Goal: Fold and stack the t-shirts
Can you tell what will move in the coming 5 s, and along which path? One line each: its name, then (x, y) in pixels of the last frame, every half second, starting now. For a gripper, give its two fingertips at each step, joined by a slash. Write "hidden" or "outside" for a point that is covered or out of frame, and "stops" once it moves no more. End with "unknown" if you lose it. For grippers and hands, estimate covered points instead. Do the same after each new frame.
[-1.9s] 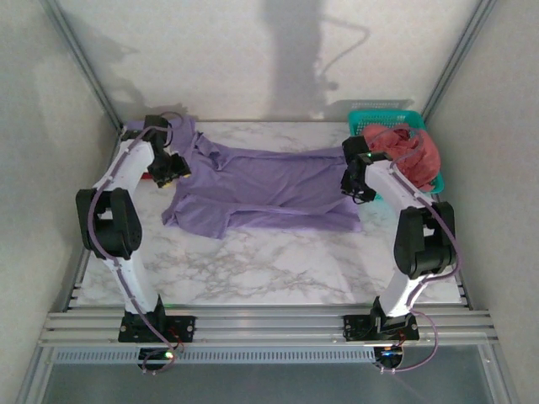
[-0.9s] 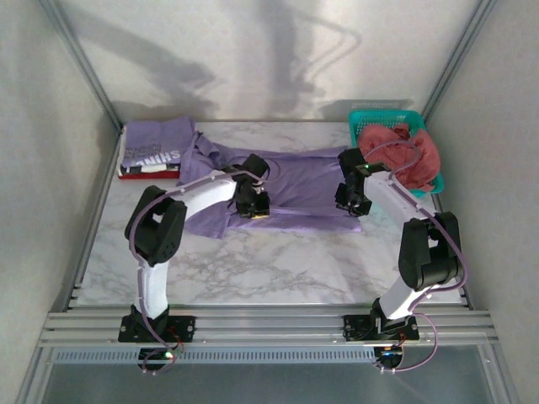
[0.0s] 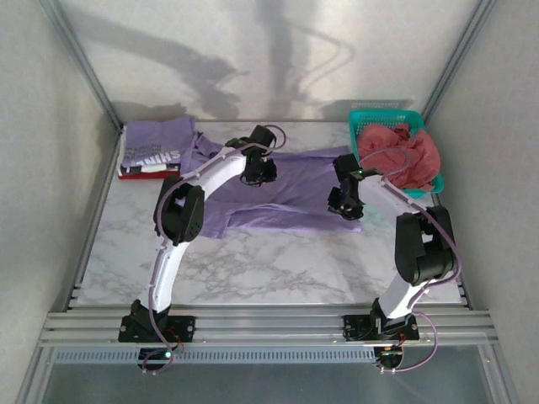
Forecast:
left gripper: (259, 183)/(269, 182) (258, 201)/(269, 200) (258, 211)/(269, 210) (262, 202)/(272, 200) (264, 193)/(275, 192) (266, 204)/(278, 203) (272, 209)/(283, 208) stops
right gripper: (332, 211)/(346, 217) (327, 214)/(338, 218) (324, 208)/(333, 212) (327, 198)/(338, 201) (334, 202)/(347, 206) (334, 212)/(347, 216) (331, 211)/(345, 215) (329, 209)/(343, 213) (328, 208)/(341, 212) (327, 207)/(340, 211) (326, 198)/(340, 202)

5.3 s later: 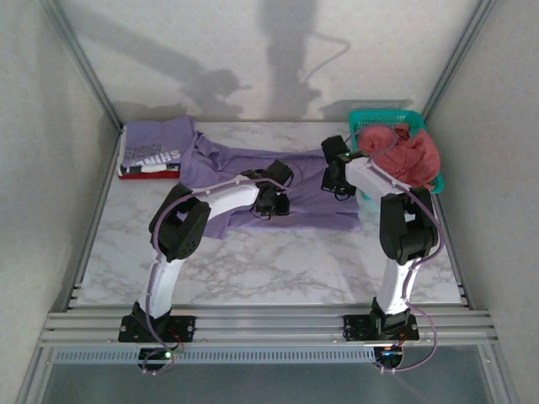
purple t-shirt: (259, 189) (259, 189) (259, 189) (259, 189) (259, 189) (259, 189) (260, 192) (263, 200) (265, 208) (268, 213) (268, 213)
left gripper: (275, 213)/(280, 213) (277, 202)/(281, 202) (269, 191)/(281, 190) (268, 208)/(280, 207) (269, 213)/(277, 213) (270, 216)/(275, 216) (271, 219)/(275, 219) (274, 229)/(277, 229) (276, 238)/(280, 238) (267, 236)/(272, 235) (210, 214)/(223, 208)
right gripper: (327, 190)/(340, 194) (329, 199)/(343, 202) (326, 206)/(340, 209) (318, 214)/(332, 217) (318, 213)/(325, 215) (321, 203)/(325, 205) (327, 201)/(331, 203) (332, 220)/(335, 222) (336, 240)/(339, 241) (338, 244)/(343, 246) (328, 228)/(340, 233)

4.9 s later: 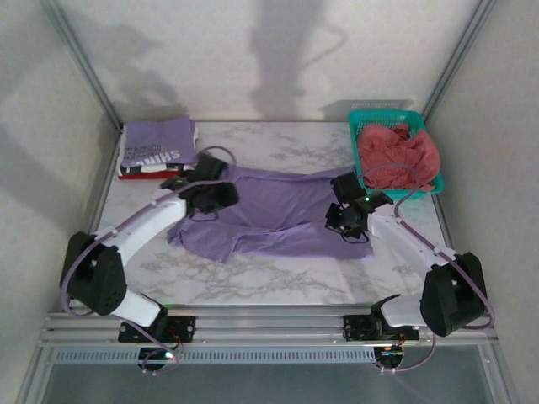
left gripper: (217, 208)/(231, 203) (179, 237)/(193, 226) (185, 244)/(189, 242) (184, 228)/(188, 226) (199, 208)/(203, 205) (193, 211)/(209, 201) (192, 237)/(208, 226) (199, 245)/(213, 236) (209, 247)/(217, 242) (232, 199)/(237, 196) (232, 194)/(245, 189)
right gripper: (330, 228)/(343, 233) (318, 228)/(331, 233) (316, 226)/(329, 231) (316, 226)/(329, 231) (312, 223)/(327, 229) (309, 224)/(323, 229) (290, 229)/(306, 234) (273, 235)/(288, 239) (277, 233)/(292, 237) (292, 233)/(307, 238) (302, 233)/(317, 238)

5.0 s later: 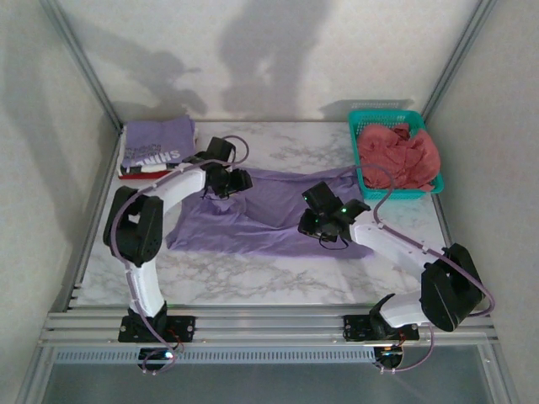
purple t-shirt: (269, 211) (269, 211) (269, 211) (269, 211) (268, 216) (266, 221) (264, 226) (264, 228) (257, 242) stops
left gripper: (232, 194)/(245, 189) (221, 192)/(234, 187) (210, 190)/(223, 186) (200, 189)/(213, 184) (200, 203)/(213, 198) (200, 218)/(213, 211) (200, 232)/(213, 225) (205, 238)/(211, 235) (194, 254)/(198, 251) (196, 249)/(203, 243) (198, 242)/(209, 235)
right gripper: (302, 233)/(317, 238) (300, 233)/(316, 238) (299, 234)/(315, 238) (298, 234)/(314, 237) (300, 238)/(312, 240) (302, 242)/(310, 244) (303, 246)/(308, 247) (299, 252)/(304, 253) (296, 264)/(302, 265) (297, 256)/(307, 258) (297, 247)/(313, 250)

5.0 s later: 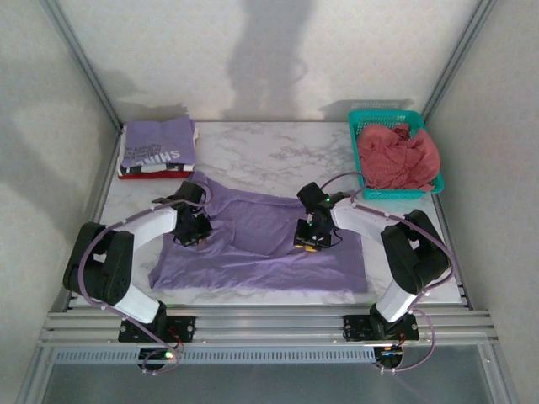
left gripper: (198, 242)/(209, 235) (196, 232)/(208, 224) (187, 198)/(200, 191) (188, 199)/(200, 192) (187, 194)/(195, 190) (184, 186)/(189, 183) (177, 186)/(188, 179) (176, 188)/(188, 181) (177, 192)/(189, 184) (177, 186)/(189, 179) (177, 185)/(188, 178)
right gripper: (297, 247)/(313, 250) (293, 247)/(309, 251) (299, 226)/(315, 230) (307, 227)/(322, 231) (323, 215)/(332, 218) (335, 203)/(339, 205) (331, 196)/(340, 199) stops

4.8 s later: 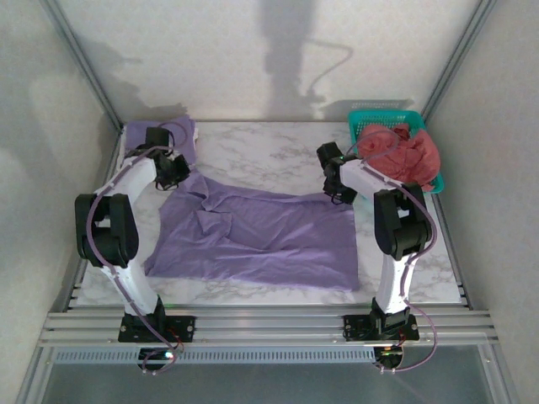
left gripper: (177, 185)/(189, 178) (176, 186)/(188, 178) (176, 186)/(188, 178) (176, 186)/(188, 178) (176, 186)/(187, 179) (175, 186)/(186, 179) (175, 186)/(185, 179) (176, 185)/(185, 180) (178, 184)/(184, 180) (178, 182)/(181, 179) (171, 178)/(174, 175)

